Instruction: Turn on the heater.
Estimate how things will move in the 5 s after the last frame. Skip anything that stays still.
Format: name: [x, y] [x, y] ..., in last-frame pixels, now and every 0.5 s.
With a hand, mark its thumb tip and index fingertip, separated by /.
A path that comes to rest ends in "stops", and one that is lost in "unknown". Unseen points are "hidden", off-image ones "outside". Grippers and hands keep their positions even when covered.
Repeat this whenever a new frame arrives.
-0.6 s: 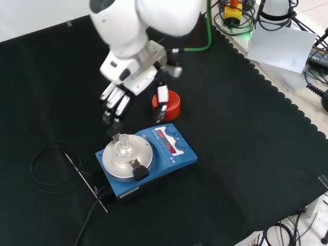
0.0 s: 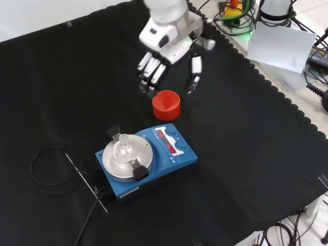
white and black robot hand: [189, 93]/[151, 96] [198, 90]/[167, 96] [206, 89]/[182, 98] [207, 98]/[180, 111] [208, 106]/[180, 122] [211, 112]/[184, 131] [212, 117]/[185, 138] [210, 119]/[183, 139] [207, 120]/[181, 141] stops

